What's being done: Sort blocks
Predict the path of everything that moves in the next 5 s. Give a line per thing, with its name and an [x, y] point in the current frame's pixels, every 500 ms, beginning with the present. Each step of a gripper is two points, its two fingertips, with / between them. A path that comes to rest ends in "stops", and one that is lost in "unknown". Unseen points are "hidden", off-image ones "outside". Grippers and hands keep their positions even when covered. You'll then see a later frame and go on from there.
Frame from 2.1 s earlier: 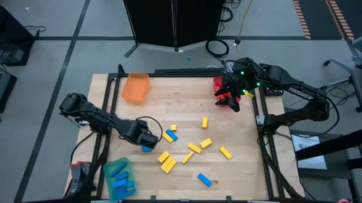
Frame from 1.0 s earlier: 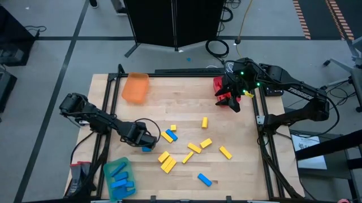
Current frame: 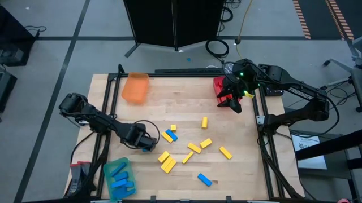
blue block: [144, 145] [144, 145] [139, 146] [139, 146] [138, 146] [138, 146] hidden [134, 166] [128, 174] [122, 182] [123, 183]
robot's left gripper: [139, 142]/[146, 143] [138, 142]/[145, 144] [132, 143]/[139, 145] [134, 145]/[141, 146] [135, 147]/[142, 147] [137, 147]/[141, 147] [145, 145]/[148, 146] [136, 162]/[138, 165] [120, 172]/[121, 176] [121, 177]/[121, 182] [121, 179]/[122, 185]

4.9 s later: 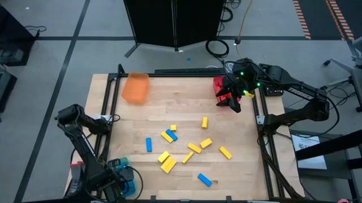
blue block: [149, 144] [149, 144] hidden [149, 144] [149, 144] [149, 144] [147, 145] [144, 147] hidden [118, 170] [119, 171]
robot's left gripper: [122, 179]/[123, 185] [125, 166]/[128, 171] [142, 138]/[147, 140] [145, 135]/[152, 138] [141, 139]/[152, 141] [141, 145]/[151, 145] [147, 146]/[150, 146] [148, 146]/[152, 147] [124, 153]/[127, 157] [111, 169]/[114, 172] [112, 167]/[114, 170]

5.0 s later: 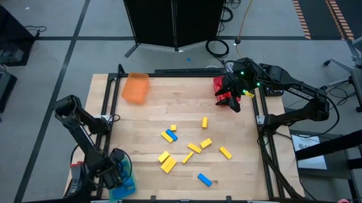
blue block: [171, 135] [171, 135] [171, 135] hidden hidden hidden hidden hidden hidden [154, 125] [154, 125]
robot's left gripper: [111, 167]/[114, 170] [109, 168]/[114, 173] [111, 169]/[117, 176] [144, 148]/[150, 153] [165, 116]/[172, 119] [176, 126]/[178, 133] [175, 130]/[176, 138] [167, 131]/[166, 139] [153, 122]/[154, 129] [150, 121]/[158, 125] [148, 122]/[155, 125]
robot's right gripper: [215, 104]/[215, 96] [215, 104]/[215, 96] [215, 104]/[215, 96] [215, 104]/[214, 96] [217, 107]/[218, 100] stops

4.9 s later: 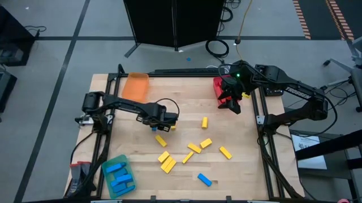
blue block: [154, 125] [154, 125] [154, 125] hidden hidden hidden [118, 175] [118, 175] hidden [117, 172] [117, 172]
robot's left gripper: [150, 123]/[157, 126] [151, 120]/[159, 122] [151, 125]/[156, 127] [152, 124]/[155, 125] [133, 141]/[136, 143] [118, 166]/[121, 168] [114, 171]/[116, 174] [113, 171]/[117, 177] [127, 172]/[131, 179] [151, 154]/[155, 161] [138, 130]/[143, 137]
robot's right gripper: [218, 107]/[218, 100] [218, 107]/[218, 100] [218, 107]/[218, 100] [218, 107]/[218, 100] [218, 107]/[218, 100] [218, 107]/[218, 100] [217, 107]/[217, 99] [217, 106]/[217, 99] [217, 106]/[217, 99] [214, 126]/[213, 120] [205, 162]/[205, 157]

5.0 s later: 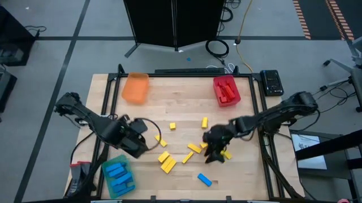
blue block: [205, 180] [205, 180] [205, 180] [207, 179] [209, 178] hidden [176, 127] stops
robot's left gripper: [138, 130]/[143, 137] [130, 119]/[134, 127] [128, 118]/[132, 126] [124, 114]/[128, 121] [125, 113]/[129, 120] [126, 109]/[130, 116] [145, 121]/[149, 128] [163, 127]/[164, 136] [173, 126]/[175, 134] [176, 129]/[176, 137] [178, 124]/[179, 132]
robot's right gripper: [205, 162]/[205, 157] [205, 172]/[206, 164] [202, 180]/[205, 171] [201, 181]/[205, 172] [204, 175]/[205, 173] [190, 157]/[192, 155] [176, 123]/[177, 121] [175, 119]/[176, 117] stops

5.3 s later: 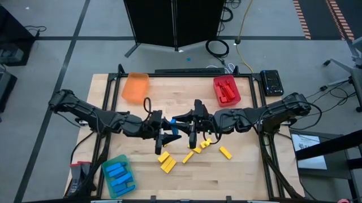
blue block: [174, 127] [175, 126] [175, 125] [175, 125] [175, 124] [158, 141] [131, 166] [117, 181] stops
robot's left gripper: [181, 127]/[182, 136] [181, 126]/[181, 134] [180, 125]/[181, 132] [180, 125]/[181, 130] [180, 124]/[180, 129] [168, 140]/[169, 144] [124, 168]/[125, 173] [116, 179]/[117, 185] [112, 179]/[114, 189] [125, 164]/[127, 172] [126, 152]/[129, 159]
robot's right gripper: [173, 121]/[174, 119] [173, 121]/[174, 118] [173, 120]/[174, 117] [173, 118]/[174, 116] [172, 120]/[175, 111] [186, 110]/[189, 98] [198, 120]/[200, 107] [198, 122]/[200, 109] [198, 120]/[200, 108] [181, 134]/[183, 122] [169, 134]/[170, 123]

